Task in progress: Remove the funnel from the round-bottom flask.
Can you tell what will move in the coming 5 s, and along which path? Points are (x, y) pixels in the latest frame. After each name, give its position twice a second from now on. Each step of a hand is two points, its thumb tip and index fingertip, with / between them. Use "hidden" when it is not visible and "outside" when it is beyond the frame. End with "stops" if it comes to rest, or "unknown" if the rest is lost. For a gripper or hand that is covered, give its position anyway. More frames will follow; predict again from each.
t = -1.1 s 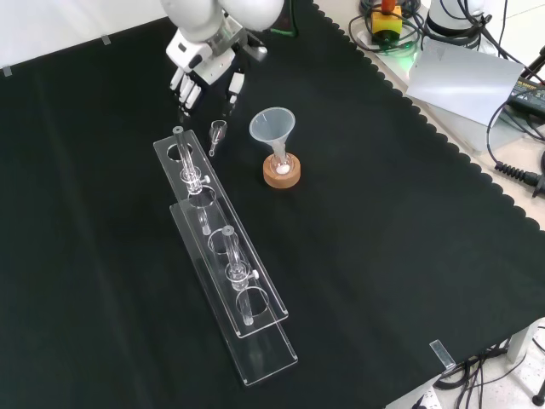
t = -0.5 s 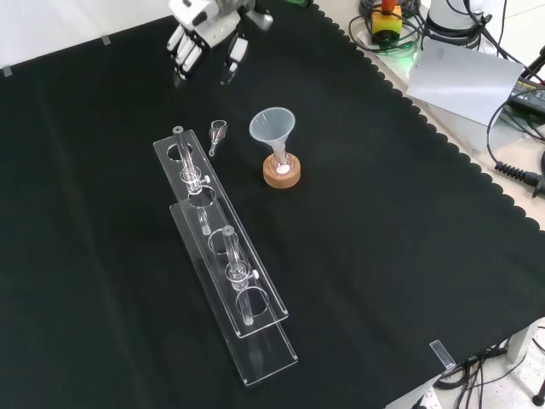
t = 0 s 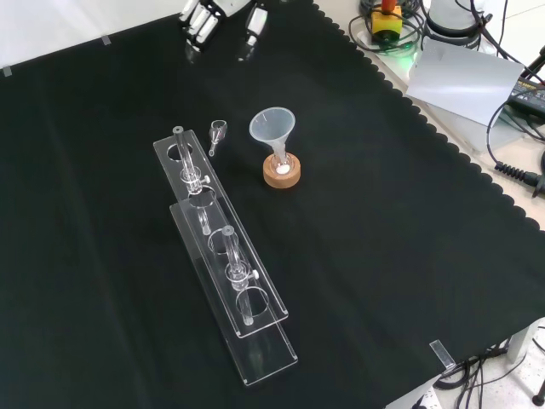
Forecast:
white five-fingered robot hand: (243, 58)/(192, 60) (275, 60)/(218, 67) (291, 70)/(226, 80) (300, 84)/(233, 99) (304, 98)/(238, 115) (305, 106)/(240, 125) (306, 113)/(241, 134) (307, 120)/(243, 143) (307, 126)/(244, 149) (308, 129)/(248, 153) (307, 124)/(250, 147)

